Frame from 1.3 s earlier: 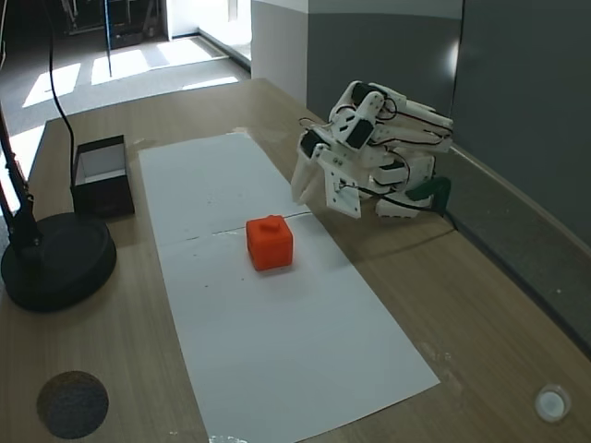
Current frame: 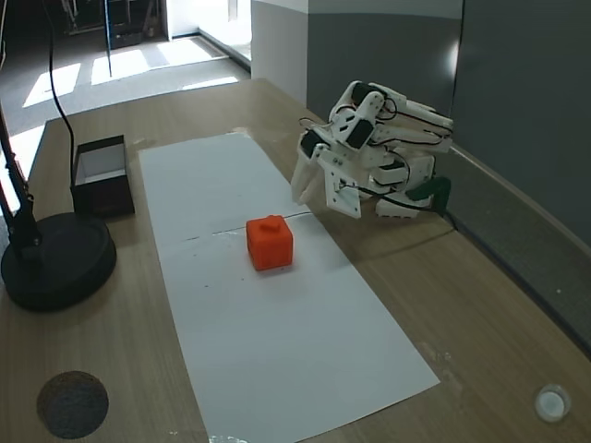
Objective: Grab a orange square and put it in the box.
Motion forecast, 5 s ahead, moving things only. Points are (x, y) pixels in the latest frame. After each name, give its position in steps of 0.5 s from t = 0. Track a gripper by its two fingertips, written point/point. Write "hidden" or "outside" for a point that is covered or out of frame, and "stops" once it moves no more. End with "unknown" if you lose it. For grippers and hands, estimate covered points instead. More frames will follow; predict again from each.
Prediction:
white robot gripper: (295, 201)/(301, 204) (290, 199)/(297, 202) (260, 126)/(283, 162) (248, 147)/(284, 174) (244, 195)/(290, 201) (237, 230)/(292, 220) (222, 215)/(279, 206) (207, 199)/(266, 191) (211, 202)/(267, 193) (230, 217)/(278, 206) (248, 231)/(288, 218)

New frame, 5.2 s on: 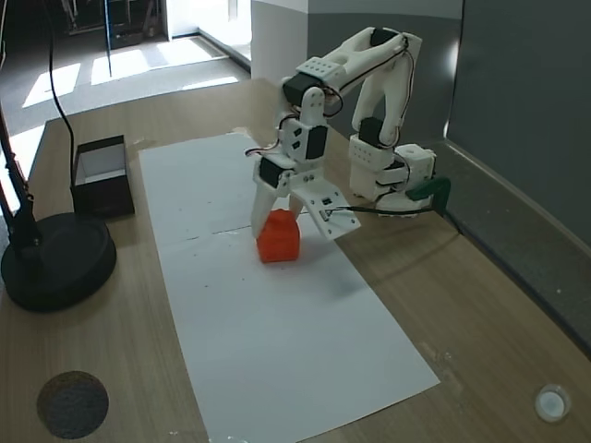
orange cube: (278, 235) (205, 155) (153, 116) (133, 142) (113, 167) (103, 181) stops
white robot gripper: (256, 237)/(292, 223) (189, 147)/(219, 154) (141, 98)/(169, 118) (121, 110)/(153, 130) (101, 122)/(136, 143) (90, 119)/(125, 143) (132, 98)/(139, 106) (209, 27)/(212, 34) (290, 68)/(294, 75) (296, 129)/(300, 134) (287, 203)/(294, 207)

